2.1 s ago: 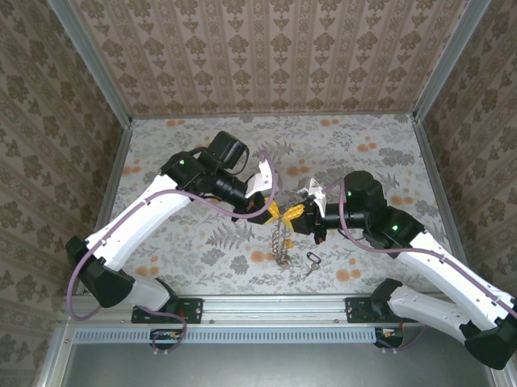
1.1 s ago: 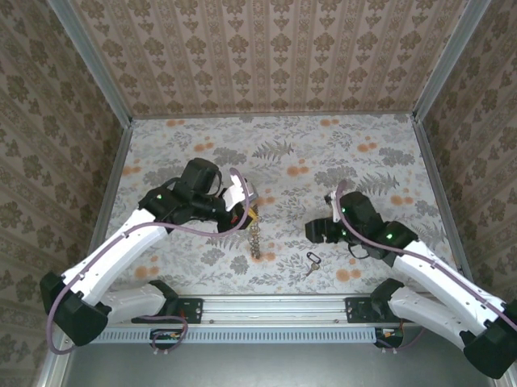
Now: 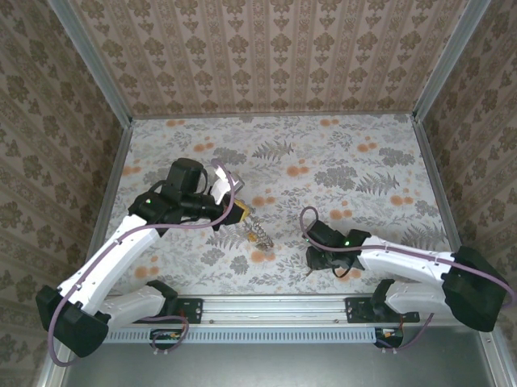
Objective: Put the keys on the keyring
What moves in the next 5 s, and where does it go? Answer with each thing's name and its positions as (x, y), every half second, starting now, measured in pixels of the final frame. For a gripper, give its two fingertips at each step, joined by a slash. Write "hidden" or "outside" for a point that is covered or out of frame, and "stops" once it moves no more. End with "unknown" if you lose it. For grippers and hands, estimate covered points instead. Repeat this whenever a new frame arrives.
large metal keyring with small rings: (256, 228) (251, 227) (252, 230) (254, 228) (255, 228) (256, 230) (259, 236) (262, 244) (261, 245) (263, 248) (266, 252)
key with black tag: (313, 263) (313, 263) (313, 263) (314, 265) (316, 266) (312, 261) (298, 246) (276, 236) (266, 237) stops
key with yellow tag: (251, 238) (249, 233) (253, 238) (249, 236) (250, 236) (253, 236) (255, 238) (260, 250) (265, 251) (266, 254) (266, 257)
key with red tag: hidden hidden hidden hidden hidden hidden hidden hidden (263, 264) (266, 268) (269, 273)
robot's left gripper: (247, 212)/(247, 212) (247, 212)/(247, 213) (247, 212)/(247, 212) (247, 212)/(248, 212) (249, 211)/(249, 212) (249, 211)/(249, 212) (253, 217)/(253, 218) (258, 227)/(258, 227) (257, 225)/(257, 226) (258, 227)/(258, 228) (261, 231)/(261, 232)
robot's right gripper: (312, 259)/(321, 258) (313, 260)/(319, 258) (314, 261)/(319, 260) (319, 260)/(320, 260) (322, 263)/(327, 262) (322, 261)/(323, 260) (304, 241)/(305, 241) (275, 227)/(276, 226) (267, 229)/(267, 229) (275, 225)/(275, 225) (271, 228)/(272, 227)

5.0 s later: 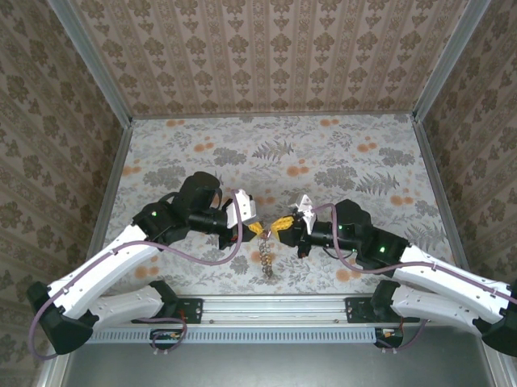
robot's right gripper: (271, 228)/(272, 228) (271, 232)/(271, 232) (272, 234)/(273, 234) (273, 232)/(273, 231) (272, 232)/(272, 231) (271, 233)/(271, 232) (270, 234)/(271, 233) (271, 236)/(271, 235) (272, 239)/(272, 236) (279, 239)/(283, 228) (271, 232)/(274, 220)

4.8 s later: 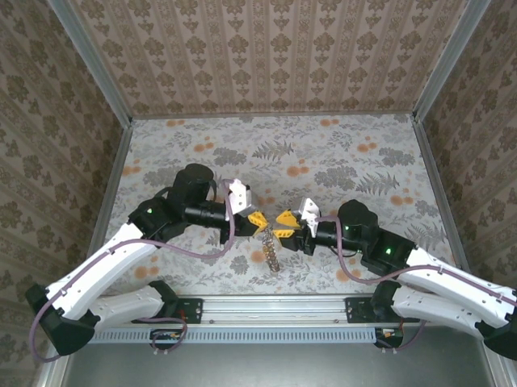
robot's left gripper: (266, 225)/(266, 225) (269, 225)/(269, 225) (269, 225)/(269, 225) (263, 222)/(263, 228) (264, 226)/(265, 232) (264, 225)/(265, 234) (265, 228)/(266, 241) (268, 234)/(268, 235) (268, 236)/(268, 236) (269, 231)/(269, 231) (272, 228)/(272, 228)
robot's right gripper: (273, 232)/(277, 220) (269, 229)/(271, 224) (271, 226)/(272, 225) (270, 229)/(270, 228) (269, 231)/(270, 231) (270, 232)/(270, 231) (270, 232)/(270, 231) (271, 233)/(271, 232) (270, 235)/(272, 227) stops

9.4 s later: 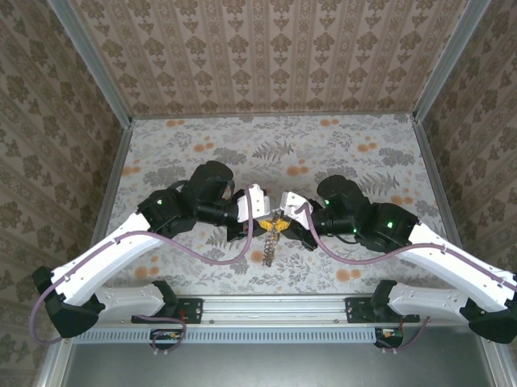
key with red tag: (269, 261) (270, 261) (271, 260) (272, 260) (269, 260) (265, 260) (273, 264) (278, 266) (274, 266) (276, 266) (279, 266)

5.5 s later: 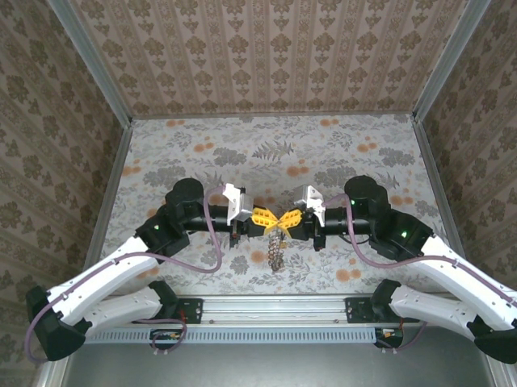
large metal keyring with small rings: (276, 245) (279, 239) (278, 233) (274, 237) (276, 239) (271, 236) (272, 238) (271, 243) (267, 241) (264, 240) (262, 241)
key with black tag: (282, 235) (285, 229) (285, 225) (283, 229) (283, 231) (276, 227) (275, 227) (275, 232) stops
key with yellow tag: (281, 249) (284, 244) (279, 240) (281, 245) (282, 245) (272, 244) (273, 248) (281, 251) (274, 250) (266, 249) (271, 249)
key with red tag: (279, 264) (282, 259) (276, 253) (276, 259) (280, 261) (274, 256) (274, 263) (278, 269) (268, 264) (260, 263) (263, 265)
robot's left gripper: (277, 223)/(277, 223) (280, 218)/(280, 218) (273, 211)/(275, 219) (271, 213)/(272, 222) (276, 224)/(276, 224) (268, 219)/(268, 220) (270, 224)/(270, 225) (268, 225)/(268, 226) stops
robot's right gripper: (278, 226)/(279, 225) (282, 221)/(282, 220) (281, 214)/(281, 213) (279, 221)/(279, 220) (279, 223)/(279, 223) (278, 229)/(280, 221) (283, 235)/(285, 221) (279, 232)/(280, 223) (276, 227)/(276, 226) (273, 230)/(273, 229) (273, 225)/(273, 225)

